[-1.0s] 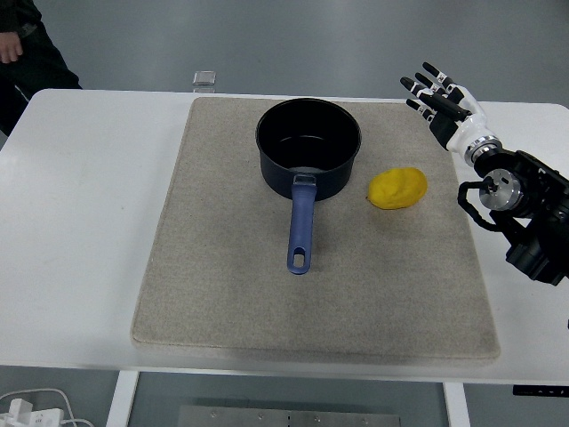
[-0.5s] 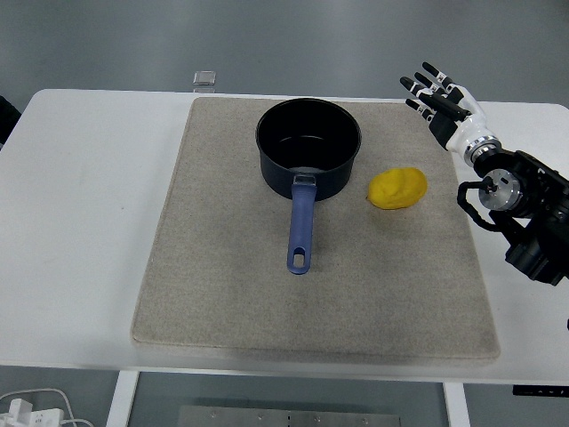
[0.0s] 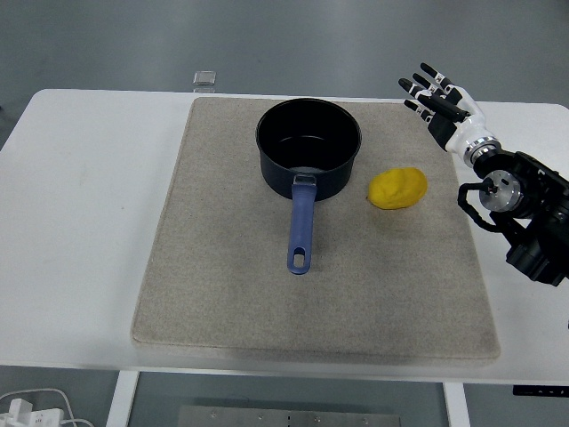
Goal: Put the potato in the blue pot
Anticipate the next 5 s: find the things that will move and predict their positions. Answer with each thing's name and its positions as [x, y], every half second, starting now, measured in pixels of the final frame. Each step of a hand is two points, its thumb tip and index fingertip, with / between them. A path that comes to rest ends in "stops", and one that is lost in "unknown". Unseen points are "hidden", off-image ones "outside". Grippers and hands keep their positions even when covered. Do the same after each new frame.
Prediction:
right five-fingered robot hand: [400, 81]/[421, 65] [401, 79]/[420, 59] [411, 91]/[427, 64] [420, 100]/[434, 68] [406, 131]/[411, 86] [384, 185]/[376, 125] [378, 210]/[364, 148] [385, 211]/[371, 151] [392, 214]/[379, 161] [395, 213]/[382, 171] [399, 204]/[388, 162]

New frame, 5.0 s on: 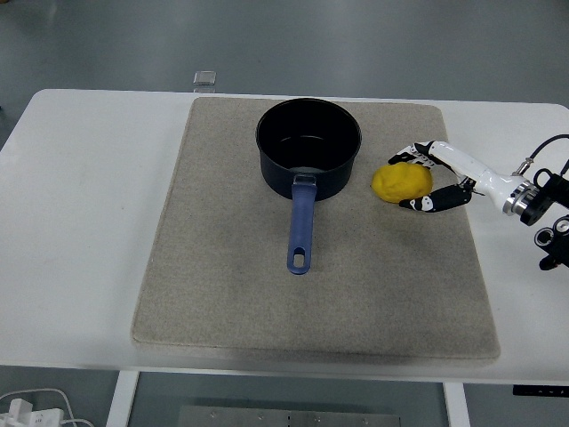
yellow potato: [402, 182] [400, 116] [353, 87] [296, 107] [287, 118] [285, 129] [288, 133] [293, 132] [305, 138] [311, 145] [311, 146]
right five-fingered robot hand: [399, 204]/[389, 162] [397, 139]/[388, 93] [350, 111]/[341, 64] [293, 128]/[283, 84] [284, 139]/[274, 95] [283, 149]/[273, 106] [287, 153]/[277, 109] [290, 152]/[280, 109] [301, 134]/[299, 79] [341, 89]/[356, 32] [387, 65]/[407, 29]

